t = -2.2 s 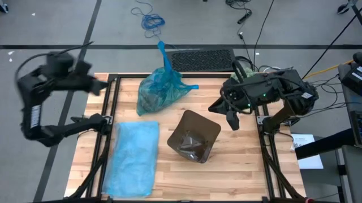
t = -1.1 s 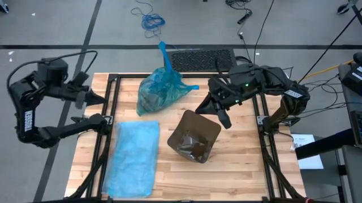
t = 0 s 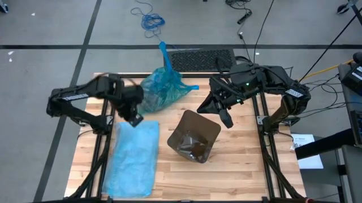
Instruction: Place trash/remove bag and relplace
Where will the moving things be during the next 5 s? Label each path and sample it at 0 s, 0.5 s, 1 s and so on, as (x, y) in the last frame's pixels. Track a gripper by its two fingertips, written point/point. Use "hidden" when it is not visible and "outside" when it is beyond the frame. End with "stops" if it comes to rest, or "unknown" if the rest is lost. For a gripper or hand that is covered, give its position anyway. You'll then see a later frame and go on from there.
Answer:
light blue empty trash bag: (132, 159) (132, 159) (132, 159) (132, 159) (132, 159) (132, 159) (138, 142) (137, 109) (137, 76) (145, 67) (193, 95)
robot's left gripper: (134, 121)/(134, 121) (114, 148)/(114, 148) (116, 151)/(116, 151) (110, 143)/(117, 144) (118, 150)/(123, 151) (133, 150)/(133, 150) (139, 117)/(139, 117) (120, 69)/(120, 69) (115, 52)/(115, 52) (101, 31)/(101, 31) (108, 36)/(108, 36)
robot's right gripper: (197, 111)/(197, 111) (199, 110)/(199, 110) (201, 115)/(201, 114) (204, 121)/(204, 120) (205, 122)/(204, 120) (205, 122)/(204, 120) (207, 116)/(206, 114) (204, 110)/(203, 108) (178, 115)/(177, 109) (160, 116)/(164, 104) (156, 125)/(160, 115)

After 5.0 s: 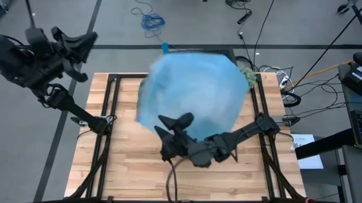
light blue empty trash bag: (193, 95) (212, 120) (212, 127) (207, 129) (209, 129) (210, 130) (210, 131) (209, 131) (193, 120) (193, 99) (198, 87)
robot's left gripper: (108, 36)/(108, 36) (123, 71)/(123, 71) (129, 86)/(129, 86) (128, 89)/(128, 89) (129, 92)/(129, 92) (127, 90)/(127, 90) (127, 88)/(127, 88) (127, 85)/(127, 85) (123, 76)/(123, 76) (120, 63)/(120, 65) (134, 72)/(139, 86)
robot's right gripper: (156, 125)/(160, 115) (193, 128)/(205, 116) (199, 131)/(212, 119) (194, 109)/(205, 101) (186, 95)/(193, 91) (171, 117)/(171, 116) (172, 114)/(177, 105) (174, 114)/(176, 111) (171, 99)/(171, 99) (196, 67)/(196, 67) (223, 35)/(223, 35)

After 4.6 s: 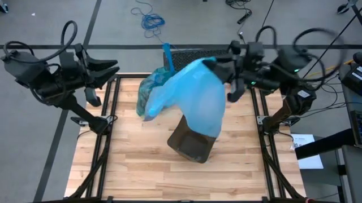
light blue empty trash bag: (194, 95) (199, 86) (204, 77) (208, 68) (208, 64) (208, 63) (205, 63) (209, 72) (207, 71) (199, 76) (181, 89)
robot's left gripper: (119, 62)/(121, 67) (141, 77)/(145, 92) (158, 83)/(163, 99) (167, 81)/(173, 95) (179, 83)/(186, 95) (179, 72)/(187, 83) (180, 78)/(182, 81) (179, 87)/(179, 90) (179, 86)/(180, 89) (173, 79)/(173, 79) (154, 82)/(154, 82)
robot's right gripper: (202, 60)/(202, 60) (223, 34)/(223, 34) (223, 32)/(223, 32) (227, 19)/(227, 19) (227, 13)/(227, 13) (225, 17)/(225, 17) (223, 23)/(223, 23) (223, 22)/(223, 22) (223, 22)/(223, 22) (215, 29)/(215, 29) (197, 60)/(197, 59)

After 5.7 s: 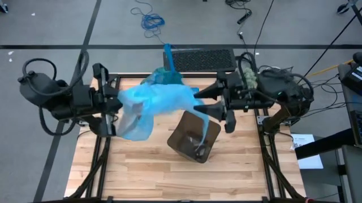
light blue empty trash bag: (157, 108) (141, 102) (136, 102) (130, 105) (127, 111) (148, 120) (179, 123) (191, 113) (194, 110) (191, 108) (181, 103)
robot's left gripper: (139, 93)/(139, 93) (120, 84)/(120, 84) (114, 81)/(114, 81) (110, 83)/(110, 83) (112, 87)/(112, 87) (126, 92)/(126, 92) (164, 84)/(164, 84) (176, 78)/(176, 78) (177, 76)/(177, 76) (175, 74)/(175, 74) (169, 71)/(169, 71)
robot's right gripper: (194, 106)/(194, 96) (196, 110)/(197, 101) (198, 114)/(200, 103) (175, 109)/(175, 96) (156, 118)/(156, 117) (189, 130)/(189, 130) (215, 120)/(215, 120) (237, 142)/(236, 139) (248, 154)/(240, 140) (232, 138)/(231, 125) (216, 131)/(216, 131)

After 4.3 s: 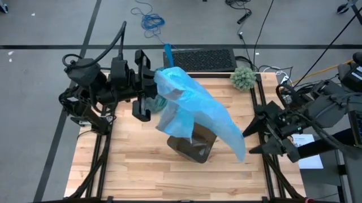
light blue empty trash bag: (195, 110) (185, 105) (174, 104) (169, 115) (170, 131) (172, 143) (179, 144) (179, 148) (179, 152) (179, 156) (180, 162)
robot's left gripper: (176, 75)/(176, 75) (171, 70)/(171, 70) (169, 71)/(169, 71) (171, 92)/(171, 92) (179, 129)/(179, 129) (178, 126)/(178, 126) (186, 128)/(186, 128) (183, 140)/(183, 140) (182, 152)/(182, 152) (187, 162)/(187, 162) (187, 169)/(187, 169)
robot's right gripper: (248, 152)/(241, 138) (216, 140)/(216, 137) (206, 126)/(206, 126) (190, 148)/(190, 148) (188, 158)/(188, 158) (193, 167)/(199, 155) (205, 163)/(209, 150) (221, 136)/(221, 121) (192, 105)/(191, 102) (174, 120)/(174, 120) (191, 128)/(191, 128)

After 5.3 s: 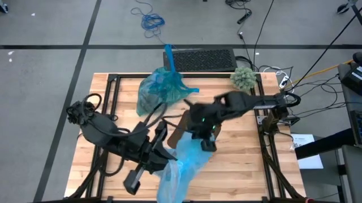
light blue empty trash bag: (181, 165) (180, 165) (184, 151) (188, 134) (187, 125) (183, 124) (180, 128) (183, 133) (190, 140) (201, 145) (208, 148)
brown plastic bin: (194, 136) (195, 135) (197, 132) (197, 132) (198, 133) (199, 135) (201, 138) stops
robot's left gripper: (182, 167)/(182, 167) (178, 165)/(178, 165) (185, 144)/(185, 144) (194, 106)/(194, 106) (196, 92)/(196, 92) (188, 91)/(188, 91) (179, 96)/(179, 96) (182, 103)/(182, 103) (199, 118)/(199, 118) (216, 128)/(216, 128) (221, 131)/(221, 131)
robot's right gripper: (193, 138)/(193, 138) (193, 139)/(193, 139) (195, 122)/(195, 122) (217, 147)/(217, 147) (193, 142)/(193, 142) (200, 131)/(200, 131) (203, 138)/(203, 138) (206, 138)/(206, 138) (216, 127)/(216, 127) (224, 122)/(224, 122) (231, 117)/(231, 117)

